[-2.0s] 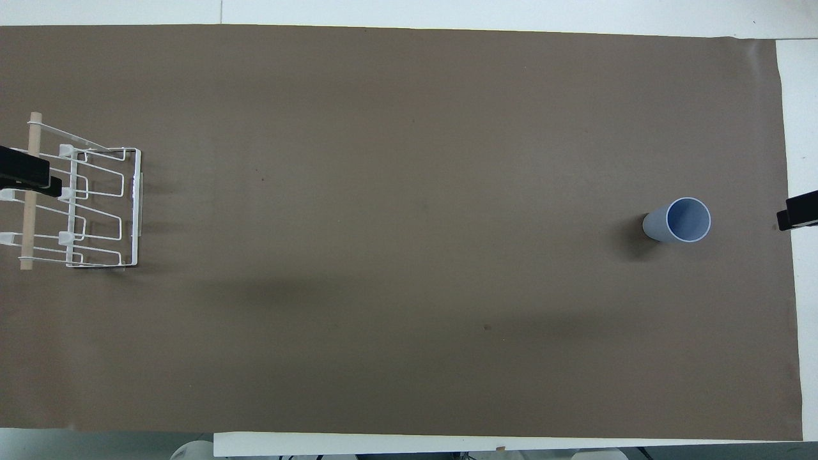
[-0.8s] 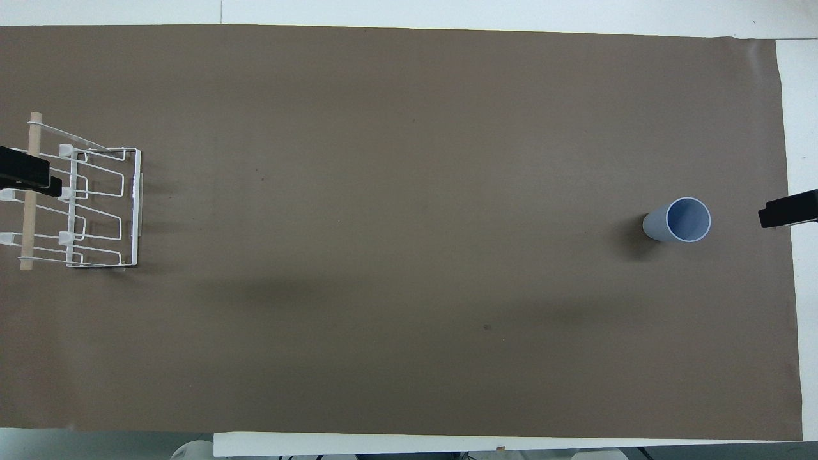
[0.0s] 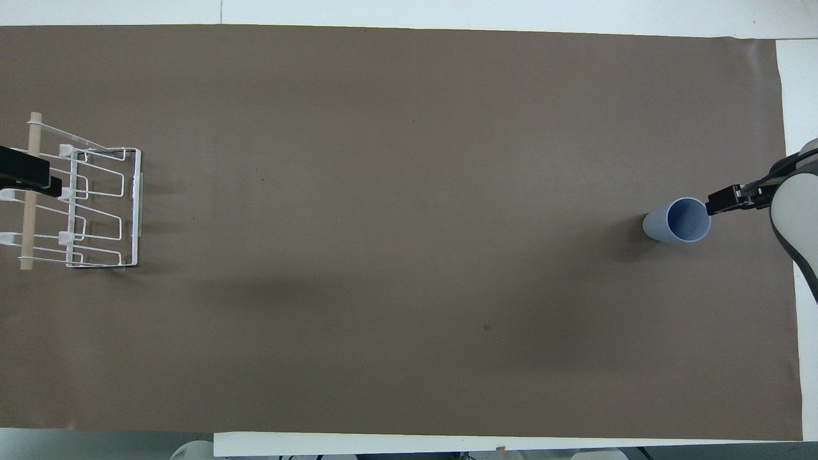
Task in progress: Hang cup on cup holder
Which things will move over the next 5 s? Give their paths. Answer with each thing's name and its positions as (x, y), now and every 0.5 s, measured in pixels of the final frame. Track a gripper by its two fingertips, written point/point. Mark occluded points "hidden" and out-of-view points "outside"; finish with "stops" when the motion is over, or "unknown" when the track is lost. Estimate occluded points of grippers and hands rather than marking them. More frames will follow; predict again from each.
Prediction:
blue plastic cup: (677, 220) (677, 220) (677, 220) (678, 224) (669, 219) (565, 202) (437, 168) (369, 178) (369, 180) (357, 194) (353, 202)
robot's left gripper: (51, 188)/outside (54, 188)/outside (51, 188)/outside (52, 193)/outside (52, 195)/outside (79, 158)/(27, 207) (188, 163)/(169, 234) (255, 166)/(249, 246) (302, 156)/(295, 237) (332, 135)/(324, 216) (338, 161)/(326, 232)
robot's right gripper: (760, 203)/(713, 208) (731, 208)/(694, 213) (717, 215)/(686, 222) (703, 221)/(691, 224) (685, 214)/(683, 215) (573, 201)/(571, 201) (455, 182)/(455, 180) (384, 195)/(383, 194) (386, 196)/(386, 194) (370, 209)/(370, 208) (369, 218)/(368, 216)

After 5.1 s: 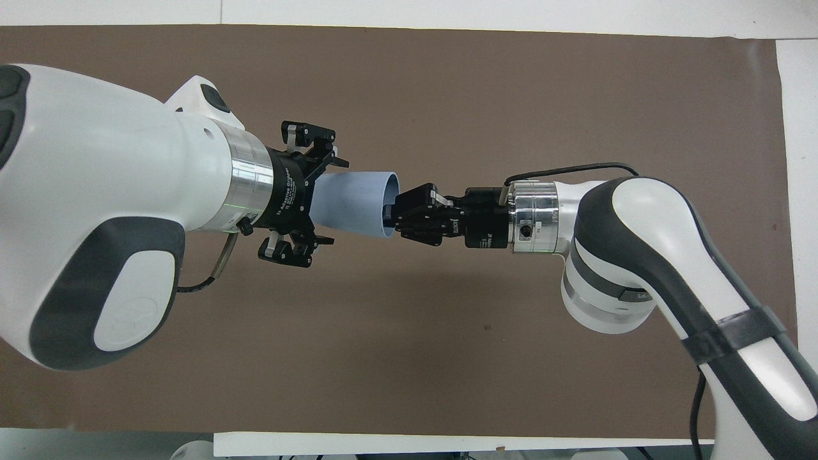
blue plastic cup: (353, 203) (350, 207) (350, 207) (316, 196) (227, 171) (137, 147) (47, 123) (35, 122) (55, 131) (94, 158) (97, 161)
robot's left gripper: (338, 164)/(325, 234) (336, 176)/(326, 228) (336, 176)/(326, 228) (309, 164)/(300, 216) (175, 155)/(159, 201) (67, 131)/(40, 168) (43, 107)/(19, 143) (39, 108)/(20, 146) (56, 105)/(35, 144) (68, 113)/(46, 159) (74, 132)/(31, 174)
robot's right gripper: (369, 218)/(368, 216) (369, 222)/(368, 220) (369, 221)/(368, 219) (398, 223)/(387, 198) (552, 221)/(531, 205) (552, 221)/(531, 205) (595, 221)/(569, 209) (602, 220)/(574, 210) (602, 220)/(574, 210) (622, 219)/(589, 211) (747, 207)/(700, 192)

